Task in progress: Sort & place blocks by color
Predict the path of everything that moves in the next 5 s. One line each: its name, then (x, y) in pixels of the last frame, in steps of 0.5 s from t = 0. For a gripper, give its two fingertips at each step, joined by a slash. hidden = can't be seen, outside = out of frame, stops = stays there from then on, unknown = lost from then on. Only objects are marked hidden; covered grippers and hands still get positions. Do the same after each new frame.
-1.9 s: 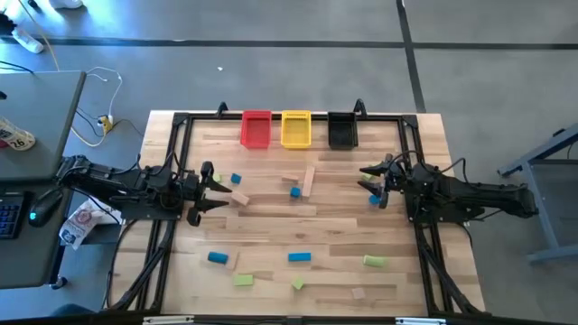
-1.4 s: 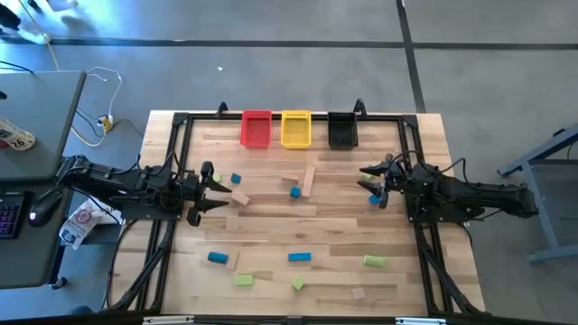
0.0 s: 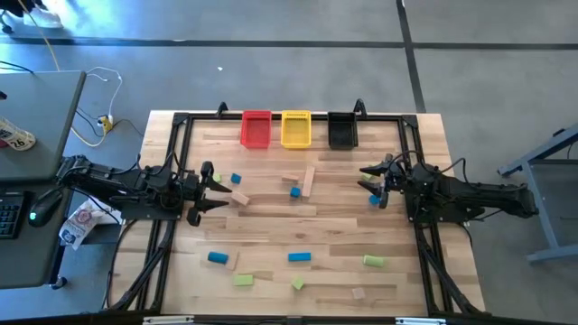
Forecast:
robot's left gripper: (232, 193)/(230, 203) (232, 193)/(230, 203) (232, 193)/(230, 203) (232, 193)/(230, 203) (232, 193)/(230, 203) (233, 189)/(231, 199) (231, 173)/(233, 185) (228, 165)/(229, 181) (239, 174)/(239, 190) (246, 192)/(244, 206) (246, 194)/(243, 207)

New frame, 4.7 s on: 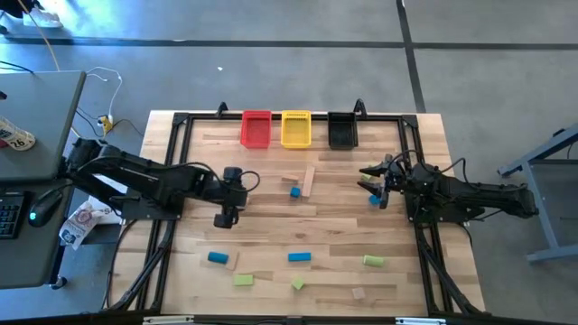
short wooden block: hidden hidden hidden hidden hidden (263, 142) (256, 124) (252, 114) hidden hidden hidden
robot's left gripper: (247, 194)/(244, 208) (246, 192)/(243, 205) (242, 193)/(239, 206) (240, 197)/(239, 203) (259, 182)/(259, 188) (262, 135)/(265, 140) (251, 121)/(255, 124) (248, 116)/(253, 119) (253, 123)/(258, 126) (255, 132)/(260, 134) (254, 131)/(261, 135)
robot's right gripper: (357, 182)/(359, 172) (357, 182)/(359, 172) (357, 183)/(359, 173) (358, 179)/(359, 170) (361, 171)/(362, 161) (351, 165)/(354, 154) (330, 170)/(332, 159) (309, 181)/(312, 170) (300, 191)/(303, 180) stops

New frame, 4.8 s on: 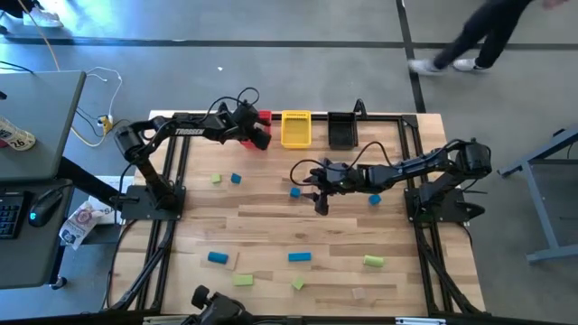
blue cube: (295, 192) (295, 192) (295, 192) (295, 192) (295, 190) (299, 183) (314, 167) hidden hidden hidden hidden
robot's left gripper: (255, 131)/(260, 134) (255, 129)/(263, 135) (254, 129)/(261, 136) (249, 126)/(256, 134) (239, 125)/(246, 133) (238, 133)/(244, 141) (245, 154)/(250, 163) (251, 178)/(253, 190) (250, 197)/(251, 209) (249, 221)/(249, 234) (242, 242)/(242, 255)
robot's right gripper: (301, 194)/(303, 183) (299, 197)/(301, 186) (295, 197)/(298, 186) (293, 199)/(295, 188) (293, 196)/(294, 190) (292, 189)/(294, 183) (319, 152)/(323, 148) (336, 133)/(341, 129) (341, 135)/(345, 133) (340, 136)/(346, 132) (337, 133)/(348, 127)

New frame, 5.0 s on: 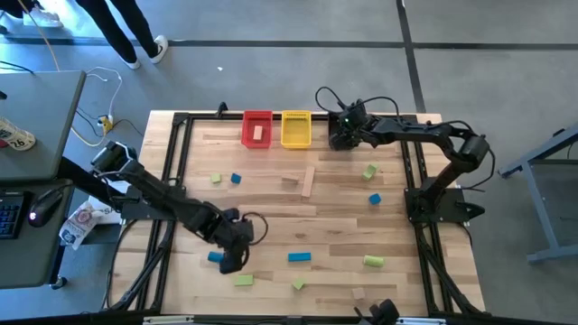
green rectangular block: (244, 280) (244, 280) (244, 280) (244, 280) hidden (249, 274) (267, 238) (290, 179) (293, 141) (292, 124) (291, 127)
robot's left gripper: (242, 241)/(243, 254) (241, 259)/(242, 272) (240, 269)/(241, 283) (241, 273)/(242, 286) (242, 270)/(243, 283) (245, 269)/(246, 275) (269, 233)/(271, 239) (286, 180)/(289, 185) (291, 139)/(294, 143) (290, 126)/(293, 130) (288, 130)/(291, 134)
robot's right gripper: (337, 134)/(348, 128) (333, 125)/(343, 120) (332, 124)/(342, 118) (332, 124)/(342, 118) (329, 127)/(339, 121) (329, 131)/(338, 124) (341, 151)/(348, 141) (346, 171)/(354, 162) (353, 173)/(364, 166) (355, 178)/(366, 170) (355, 187)/(366, 180)

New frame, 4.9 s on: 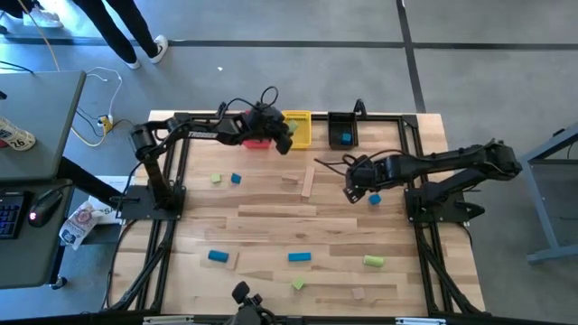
robot's left gripper: (288, 130)/(291, 133) (288, 133)/(292, 137) (291, 128)/(296, 134) (293, 127)/(298, 134) (291, 138)/(295, 147) (285, 152)/(287, 162) (282, 161)/(284, 172) (281, 175)/(282, 186) (287, 174)/(287, 185) (290, 168)/(289, 179) (291, 169)/(290, 180)
robot's right gripper: (355, 186)/(366, 179) (361, 194)/(374, 187) (368, 198)/(380, 191) (370, 200)/(383, 193) (373, 201)/(386, 194) (370, 202)/(382, 195) (369, 200)/(374, 198) (351, 183)/(356, 180) (341, 149)/(345, 145) (339, 131)/(344, 128) (336, 140)/(340, 137)

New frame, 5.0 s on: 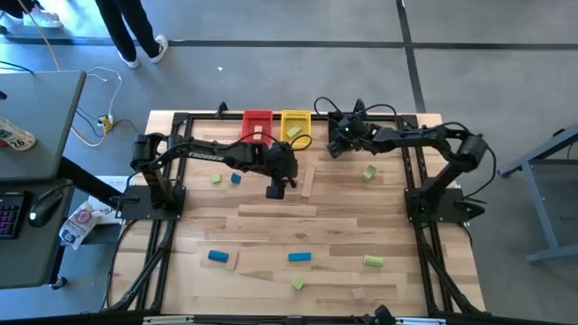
robot's left gripper: (291, 169)/(290, 180) (291, 171)/(289, 182) (288, 172)/(287, 182) (290, 175)/(288, 184) (288, 179)/(288, 181) (282, 163)/(282, 165) (259, 128)/(260, 130) (256, 123)/(258, 125) (256, 124)/(257, 125) (254, 122)/(258, 126) (258, 123)/(263, 127)
robot's right gripper: (336, 140)/(340, 137) (332, 135)/(341, 130) (329, 132)/(338, 126) (330, 135)/(338, 129) (331, 153)/(339, 146) (343, 171)/(350, 163) (354, 172)/(363, 166) (354, 172)/(363, 165) (354, 172)/(363, 165) (355, 174)/(364, 167) (362, 179)/(371, 173)

